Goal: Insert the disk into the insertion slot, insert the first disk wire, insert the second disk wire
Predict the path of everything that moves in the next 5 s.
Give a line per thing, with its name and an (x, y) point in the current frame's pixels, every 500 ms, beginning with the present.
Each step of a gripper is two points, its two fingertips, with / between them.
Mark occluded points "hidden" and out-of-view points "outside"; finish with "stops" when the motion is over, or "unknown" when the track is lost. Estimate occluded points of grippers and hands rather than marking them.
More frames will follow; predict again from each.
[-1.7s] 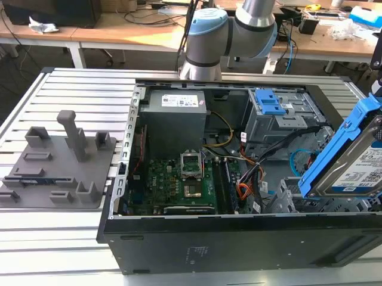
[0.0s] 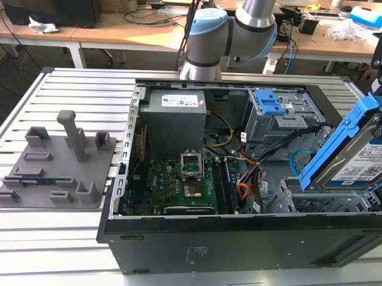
hard disk in blue caddy: (358, 150) (356, 147) (354, 145) (350, 143) (347, 142) (345, 144) (343, 147) (341, 149) (339, 152) (335, 156) (332, 160)
gripper: (367, 115)/(381, 132) (367, 115)/(381, 132) (361, 108)/(374, 125) (355, 107)/(367, 123) (352, 110)/(363, 125) (349, 113)/(360, 129) (347, 116)/(358, 131) (346, 118)/(356, 134) (343, 121)/(354, 137) (340, 126)/(350, 142) (336, 132)/(345, 147)

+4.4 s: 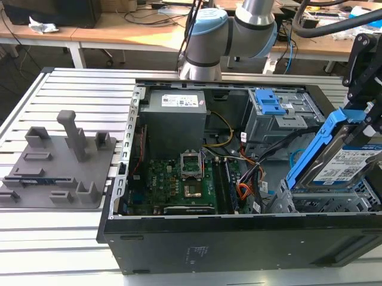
hard disk in blue caddy: (337, 154) (333, 159) (329, 164) (325, 170) (310, 197) stops
gripper: (341, 124)/(351, 140) (336, 131)/(346, 146) (332, 137)/(341, 153) (328, 143)/(337, 159) (326, 137)/(341, 164) (326, 137)/(341, 164) (326, 137)/(341, 164) (326, 137)/(341, 164) (325, 136)/(341, 163) (332, 140)/(348, 166) (331, 141)/(346, 167)

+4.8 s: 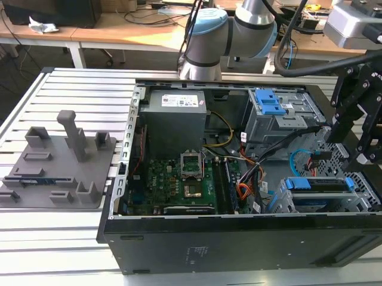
gripper: (332, 141)/(347, 167) (326, 134)/(341, 157) (322, 125)/(335, 146) (330, 131)/(346, 150) (338, 136)/(357, 154) (341, 135)/(360, 153) (335, 126)/(352, 141) (329, 123)/(344, 137) (327, 126)/(340, 140) (330, 128)/(343, 142) (326, 132)/(339, 146)

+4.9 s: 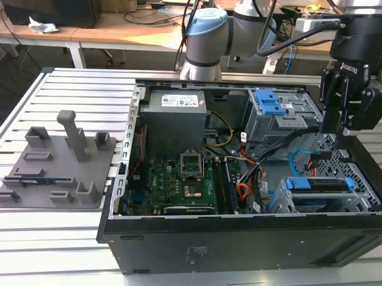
gripper: (327, 130)/(341, 144) (325, 135)/(338, 148) (323, 139)/(336, 153) (320, 141)/(332, 155) (317, 138)/(329, 151) (317, 140)/(330, 152) (317, 144)/(330, 156) (319, 148)/(328, 156) (320, 148)/(328, 156) (321, 150)/(325, 153) (320, 151)/(324, 154)

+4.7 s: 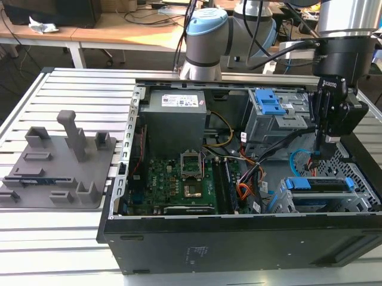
multicolored power cable with black connector: (318, 160) (317, 161) (316, 161) (316, 162) (315, 162) (315, 162) (316, 162) (316, 163) (318, 164) (319, 166) (321, 168)
gripper: (320, 150)/(325, 154) (320, 151)/(324, 154) (320, 153)/(322, 154) (326, 152)/(328, 154) (320, 154)/(322, 156) (320, 152)/(322, 153) (322, 152)/(324, 154) (325, 155)/(327, 157) (326, 159)/(328, 161) (330, 165)/(332, 168) (330, 165)/(332, 168)

